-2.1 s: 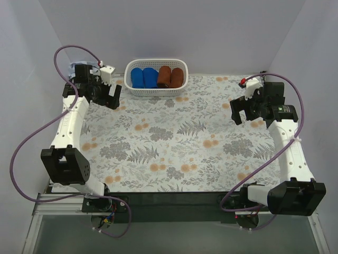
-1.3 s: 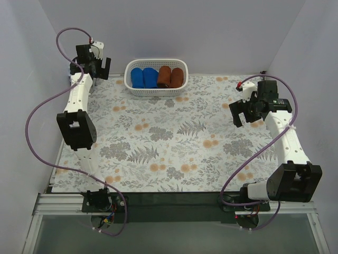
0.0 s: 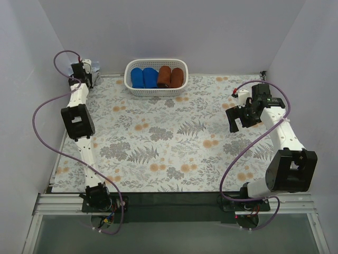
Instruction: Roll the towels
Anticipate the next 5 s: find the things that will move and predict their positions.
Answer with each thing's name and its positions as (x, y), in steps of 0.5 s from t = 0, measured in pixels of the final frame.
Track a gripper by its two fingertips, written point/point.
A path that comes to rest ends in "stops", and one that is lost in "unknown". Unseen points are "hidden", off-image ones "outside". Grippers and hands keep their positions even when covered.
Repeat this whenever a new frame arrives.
grey panda towel: (91, 81) (88, 72) (102, 72) (150, 123) (175, 138) (169, 138) (163, 137) (163, 137) (165, 137) (167, 136) (169, 135)
robot's left gripper: (86, 85)/(88, 85) (76, 56)/(78, 56) (81, 44)/(83, 45) (152, 118)/(153, 120) (166, 127)/(167, 129) (151, 120)/(153, 123) (142, 117)/(147, 124) (141, 114)/(146, 123) (144, 127)/(146, 138) (159, 153)/(159, 161) (176, 156)/(176, 163)
robot's right gripper: (231, 131)/(248, 124) (229, 130)/(246, 123) (229, 124)/(245, 116) (227, 125)/(243, 117) (225, 133)/(234, 127) (205, 141)/(209, 137) (183, 147)/(185, 142) (178, 151)/(180, 147) (179, 148)/(180, 146) (185, 131)/(185, 131) (187, 126)/(187, 126)

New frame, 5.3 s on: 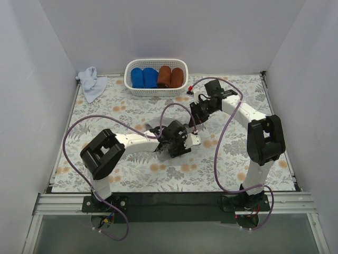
grey panda towel: (170, 135) (170, 137) (178, 119) (182, 123) (181, 143) (180, 141) (179, 136) stops
robot's left gripper: (179, 148)/(181, 155) (176, 149)/(176, 150) (141, 97)/(142, 99) (126, 107)/(127, 109) (123, 117)/(124, 119) (128, 124)/(129, 125) (128, 108)/(134, 112) (131, 137)/(134, 141) (135, 148)/(137, 152) (133, 155)/(134, 158) (129, 154)/(130, 157)
robot's right gripper: (189, 125)/(190, 125) (196, 123)/(196, 122) (231, 104)/(232, 104) (244, 109)/(245, 108) (242, 122)/(243, 121) (219, 115)/(220, 115) (220, 112)/(231, 107) (229, 142)/(232, 141) (227, 148)/(229, 147) (227, 150)/(228, 149) (229, 153)/(230, 153)

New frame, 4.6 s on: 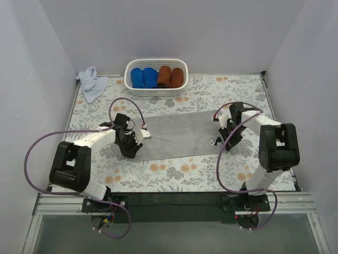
robot's left gripper: (133, 155)/(134, 158) (129, 155)/(129, 158) (137, 154)/(138, 157) (134, 159)/(135, 162) (137, 156)/(138, 159) (133, 159)/(133, 163) (130, 159)/(130, 163) (133, 153)/(133, 159) (132, 121)/(135, 125) (127, 118)/(132, 123) (128, 117)/(133, 121)
robot's right gripper: (228, 150)/(229, 149) (228, 155)/(229, 154) (227, 156)/(228, 156) (228, 157)/(228, 156) (227, 157)/(228, 156) (228, 157)/(229, 156) (227, 161)/(228, 160) (220, 153)/(223, 150) (225, 118)/(228, 116) (220, 120)/(225, 119) (220, 122)/(224, 121)

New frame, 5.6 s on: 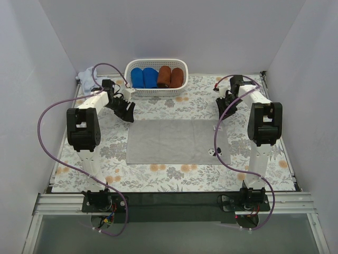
robot's left gripper: (128, 117)/(134, 121) (129, 116)/(134, 120) (130, 115)/(135, 118) (130, 115)/(134, 118) (131, 119)/(134, 121) (132, 119)/(134, 121) (133, 120)/(134, 121) (133, 106)/(134, 106) (130, 116)/(131, 117) (129, 129)/(129, 130) (128, 140)/(129, 142)
robot's right gripper: (220, 120)/(223, 119) (219, 121)/(224, 119) (221, 122)/(222, 121) (221, 121)/(222, 121) (221, 121)/(222, 121) (221, 121)/(222, 121) (221, 121)/(222, 121) (224, 111)/(225, 111) (226, 119)/(227, 119) (228, 133)/(229, 132) (227, 145)/(227, 145)

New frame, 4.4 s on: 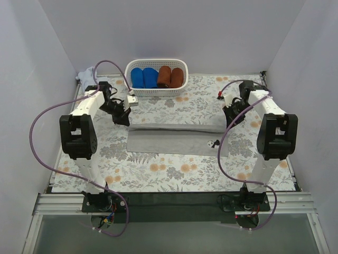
grey panda towel: (178, 139) (177, 142) (177, 143) (177, 143) (178, 142) (180, 139) (181, 135) (183, 132) (183, 132) (183, 132) (191, 131)
robot's left gripper: (129, 124)/(130, 126) (128, 141)/(129, 142) (128, 136)/(128, 137) (127, 145)/(127, 146) (127, 141)/(128, 146) (132, 131)/(134, 136) (133, 132)/(136, 135) (133, 128)/(138, 132) (133, 127)/(139, 131) stops
robot's right gripper: (228, 129)/(228, 128) (227, 146)/(228, 145) (228, 142)/(229, 142) (228, 150)/(228, 150) (227, 146)/(231, 143) (222, 143)/(226, 141) (224, 143)/(228, 141) (225, 118)/(231, 115) (228, 124)/(234, 122) (226, 128)/(231, 127) (229, 129)/(230, 129)

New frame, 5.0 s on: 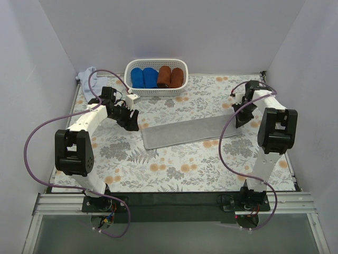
grey panda towel: (191, 131) (184, 132) (180, 133) (180, 133) (180, 133) (181, 133) (180, 136) (179, 140) (180, 140) (181, 138) (181, 132)
robot's left gripper: (133, 125)/(139, 129) (133, 122)/(140, 128) (133, 122)/(140, 128) (132, 122)/(140, 128) (137, 125)/(144, 132) (149, 134)/(152, 138) (150, 140)/(153, 142) (155, 112)/(158, 118) (150, 123)/(154, 128) (155, 123)/(158, 126) (159, 112)/(164, 116)
robot's right gripper: (237, 127)/(238, 127) (221, 126)/(221, 125) (205, 132)/(206, 131) (203, 131)/(203, 131) (197, 129)/(201, 128) (204, 113)/(206, 112) (207, 129)/(209, 129) (200, 148)/(203, 147) (206, 146)/(210, 144) (205, 155)/(207, 155) (200, 150)/(203, 150)

